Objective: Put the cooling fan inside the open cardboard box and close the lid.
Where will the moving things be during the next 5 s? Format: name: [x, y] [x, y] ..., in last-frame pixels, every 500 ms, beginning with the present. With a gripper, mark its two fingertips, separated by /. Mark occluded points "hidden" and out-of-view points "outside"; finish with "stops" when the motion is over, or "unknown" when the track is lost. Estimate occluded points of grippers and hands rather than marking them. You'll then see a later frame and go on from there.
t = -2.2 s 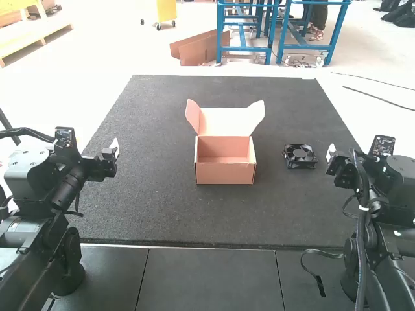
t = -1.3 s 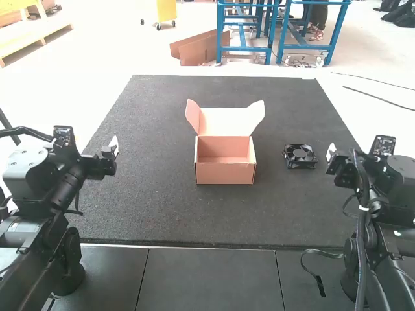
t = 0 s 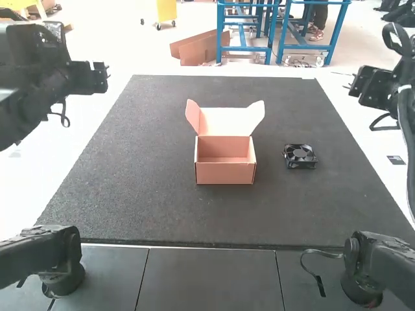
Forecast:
black cooling fan: [300, 156] [300, 156] [300, 156] [300, 156] [300, 156] [300, 156] [300, 156] [300, 156] [303, 157] [307, 138] [289, 127]
robot's left gripper: [67, 69]/[106, 69] [112, 79]/[145, 82] [138, 103]/[168, 109] [148, 107]/[177, 114] [149, 108]/[178, 115] [150, 105]/[179, 113] [150, 106]/[179, 113] stops
robot's right gripper: [356, 79]/[395, 85] [350, 80]/[387, 87] [334, 123]/[368, 129] [324, 142]/[354, 147] [318, 143]/[346, 147] [315, 147]/[341, 151] [314, 151]/[340, 154] [310, 156]/[336, 159] [318, 159]/[321, 159] [318, 149]/[318, 149] [309, 125]/[309, 125]

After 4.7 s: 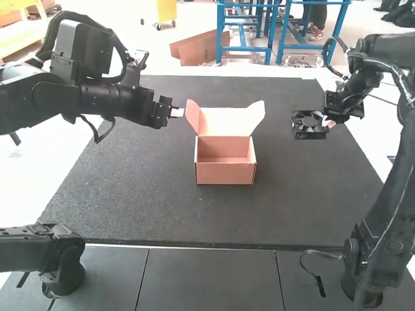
black cooling fan: [309, 124] [276, 128] [237, 134] [223, 131] [217, 133] [221, 141] [223, 151] [224, 162] stops
robot's left gripper: [151, 104]/[180, 112] [152, 109]/[181, 116] [152, 111]/[181, 118] [149, 119]/[177, 128] [142, 117]/[171, 127] [137, 118]/[166, 129] [136, 119]/[165, 130] [136, 102]/[167, 112] [143, 105]/[174, 113] [130, 99]/[161, 102] [144, 100]/[172, 103]
robot's right gripper: [324, 126]/[324, 126] [293, 131]/[293, 131] [258, 136]/[258, 136] [232, 131]/[232, 131] [233, 134]/[233, 134] [235, 143]/[235, 143] [238, 149]/[238, 149] [231, 147]/[245, 150] [224, 91]/[249, 94] [245, 92]/[273, 89] [255, 103]/[281, 101]

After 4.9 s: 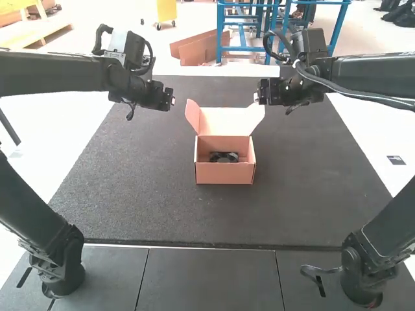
robot's left gripper: [142, 99]/[171, 102] [150, 104]/[177, 108] [160, 100]/[186, 103] [170, 102]/[196, 105] [170, 104]/[196, 107] [170, 105]/[195, 108] [170, 105]/[195, 108] [175, 111]/[201, 114] [171, 111]/[198, 113] [162, 95]/[191, 97] [148, 106]/[178, 108]
robot's right gripper: [257, 99]/[283, 97] [250, 95]/[275, 95] [254, 104]/[279, 107] [256, 105]/[270, 107] [260, 103]/[262, 104] [259, 104]/[259, 104] [259, 104]/[259, 104] [255, 109]/[255, 109] [254, 116]/[254, 116] [254, 119]/[254, 119] [251, 123]/[251, 123]

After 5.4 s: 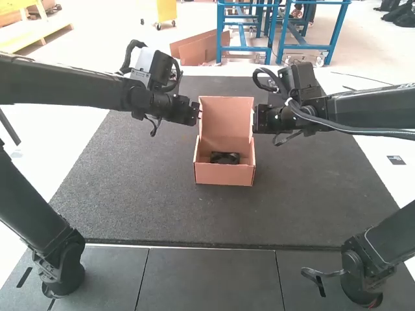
small cardboard box: [225, 143] [226, 144] [225, 150] [225, 152] [225, 152] [231, 150] [234, 150] [231, 152] [227, 157] [224, 161] [224, 161]
robot's left gripper: [171, 111]/[199, 115] [176, 118]/[203, 123] [174, 138]/[200, 144] [165, 143]/[192, 150] [143, 110]/[172, 116] [189, 95]/[216, 102] [191, 101]/[218, 109] [186, 101]/[213, 108] [189, 136]/[215, 147] [196, 148]/[222, 160] [191, 127]/[218, 135]
robot's right gripper: [253, 122]/[253, 122] [252, 132]/[252, 132] [249, 150]/[249, 150] [241, 155]/[265, 152] [250, 117]/[278, 115] [259, 130]/[287, 126] [264, 129]/[293, 126] [267, 134]/[295, 131] [266, 132]/[295, 129] [276, 132]/[305, 131] [275, 137]/[303, 136]

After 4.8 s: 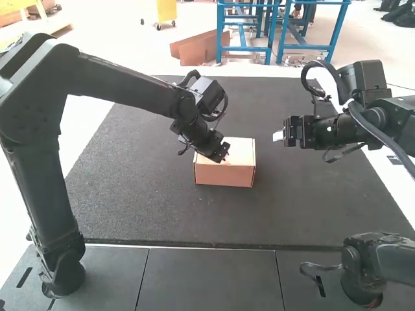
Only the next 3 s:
robot's left gripper: [197, 145]/[222, 157] [177, 89]/[206, 94] [150, 89]/[180, 90] [119, 111]/[152, 115] [85, 101]/[123, 102] [88, 120]/[125, 123] [88, 141]/[121, 139]
robot's right gripper: [276, 138]/[304, 137] [274, 127]/[303, 125] [285, 114]/[315, 113] [294, 120]/[327, 118] [305, 119]/[340, 117] [314, 131]/[351, 127] [317, 138]/[352, 137]

